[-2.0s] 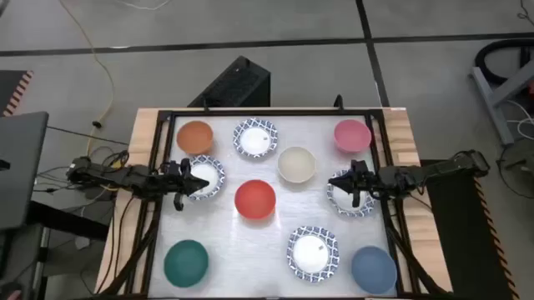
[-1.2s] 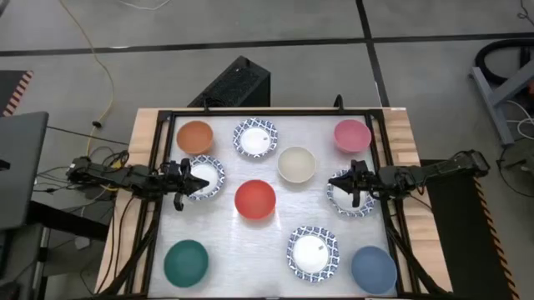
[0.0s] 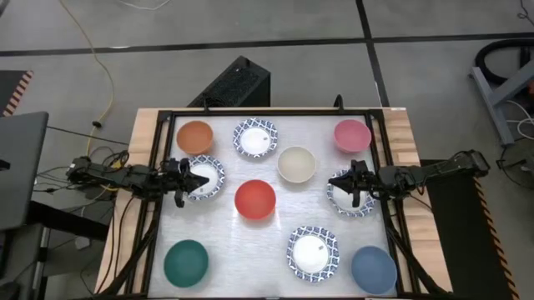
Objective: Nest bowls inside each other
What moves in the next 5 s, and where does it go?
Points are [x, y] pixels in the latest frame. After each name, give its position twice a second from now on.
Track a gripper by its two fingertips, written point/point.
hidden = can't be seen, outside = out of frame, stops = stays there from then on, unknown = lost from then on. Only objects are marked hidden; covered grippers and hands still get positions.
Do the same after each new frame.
blue patterned paper plate: [351, 193] [351, 193] [351, 193] [351, 193] [351, 193] [351, 193] [351, 193] [351, 192] [350, 192] [330, 200] [296, 214]
robot's left gripper: [209, 181]/[209, 181] [206, 177]/[205, 178] [192, 166]/[185, 170] [196, 163]/[193, 169] [184, 156]/[184, 163] [179, 170]/[181, 178] [186, 174]/[188, 183] stops
robot's right gripper: [328, 182]/[328, 181] [328, 182]/[328, 181] [328, 176]/[328, 176] [339, 151]/[338, 150] [337, 148]/[338, 141] [324, 179]/[327, 170] [339, 201]/[345, 195] [332, 210]/[338, 202] [334, 214]/[339, 207] [331, 209]/[331, 209] [314, 224]/[314, 224]

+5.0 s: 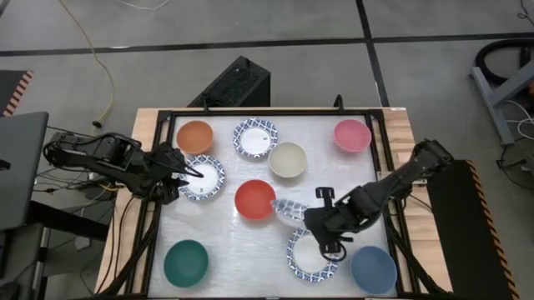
blue patterned paper plate: [296, 214] [311, 238] [315, 247] stops
blue patterned paper plate: [200, 178] [200, 178] [200, 178] [200, 178] [200, 178] [201, 178] [201, 178] [205, 177] [217, 152] [237, 143] [246, 142]
robot's left gripper: [187, 174]/[189, 184] [188, 172]/[189, 182] [189, 169]/[191, 178] [190, 174]/[191, 184] [193, 194]/[193, 203] [195, 194]/[196, 204] [197, 196]/[198, 204] [202, 197]/[202, 197] [215, 174]/[215, 174] [228, 157]/[228, 157] [236, 156]/[236, 156]
robot's right gripper: [314, 224]/[314, 224] [330, 253]/[330, 253] [333, 268]/[332, 265] [327, 275]/[324, 260] [318, 255]/[319, 240] [314, 244]/[317, 230] [314, 240]/[317, 226] [309, 219]/[317, 208] [297, 182]/[308, 175] [277, 137]/[285, 133] [266, 140]/[273, 135]

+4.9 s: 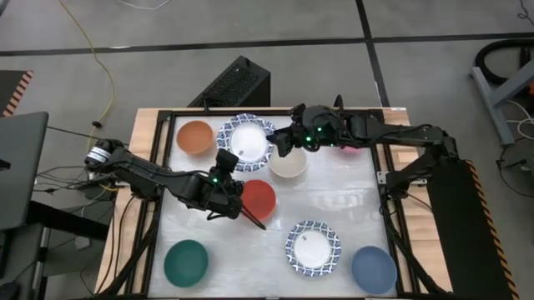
blue patterned paper plate: [246, 142] [247, 140] [249, 141] [250, 142] [250, 146] [252, 148] [265, 146] [294, 179] [310, 228] [315, 241] [315, 247]
robot's left gripper: [236, 157]/[236, 157] [236, 155]/[236, 155] [237, 155]/[237, 155] [241, 156]/[241, 156] [241, 157]/[241, 157] [243, 153]/[243, 158] [229, 144]/[232, 154] [224, 152]/[226, 167] [207, 142]/[208, 158] stops
robot's right gripper: [265, 138]/[273, 133] [268, 135]/[276, 130] [268, 132]/[277, 127] [262, 138]/[269, 134] [264, 138]/[268, 135] [268, 135]/[269, 135] [287, 133]/[287, 133] [305, 162]/[305, 162] [324, 217]/[324, 217] [329, 232]/[329, 232] [329, 233]/[329, 233]

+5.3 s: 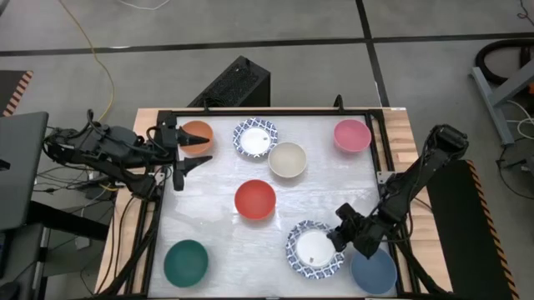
robot's left gripper: [210, 141]/[212, 156] [209, 139]/[212, 154] [209, 140]/[212, 155] [205, 137]/[210, 149] stops
robot's right gripper: [327, 238]/[330, 236] [324, 239]/[331, 233] [331, 227]/[337, 223] [304, 169]/[311, 166] [286, 133]/[294, 132] [273, 136]/[281, 135] [269, 139]/[277, 138] [272, 133]/[280, 133] stops

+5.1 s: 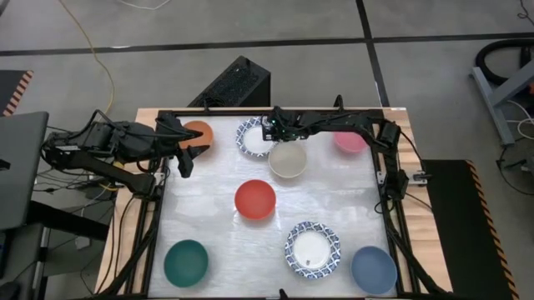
blue patterned paper plate: [259, 137] [255, 135] [251, 132] [253, 136] [279, 173] [304, 209] [317, 236] [314, 244] [315, 246] [315, 252] [313, 251]
robot's right gripper: [273, 136]/[282, 136] [273, 141]/[278, 141] [270, 139]/[271, 139] [268, 128]/[268, 128] [306, 136]/[306, 136] [336, 197]/[336, 197] [338, 232]/[338, 232] [334, 237]/[334, 237] [333, 238]/[334, 237] [331, 242]/[336, 237] [327, 231]/[334, 226]

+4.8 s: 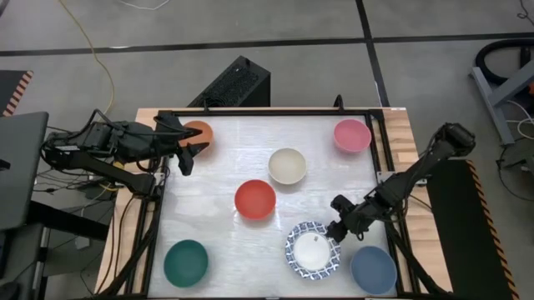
pink bowl: [352, 136] [352, 136] [352, 136] [352, 136] [352, 136] [348, 132] [329, 148] [313, 188] [312, 232] [316, 245] [313, 249]
robot's right gripper: [326, 237]/[333, 231] [324, 203]/[331, 198] [337, 154]/[345, 146] [335, 147]/[342, 138] [333, 146]/[340, 138] [335, 144]/[336, 143] [321, 153]/[321, 153] [329, 217]/[328, 217] [331, 256]/[331, 255] [331, 266]/[331, 265] [327, 270]/[326, 269]

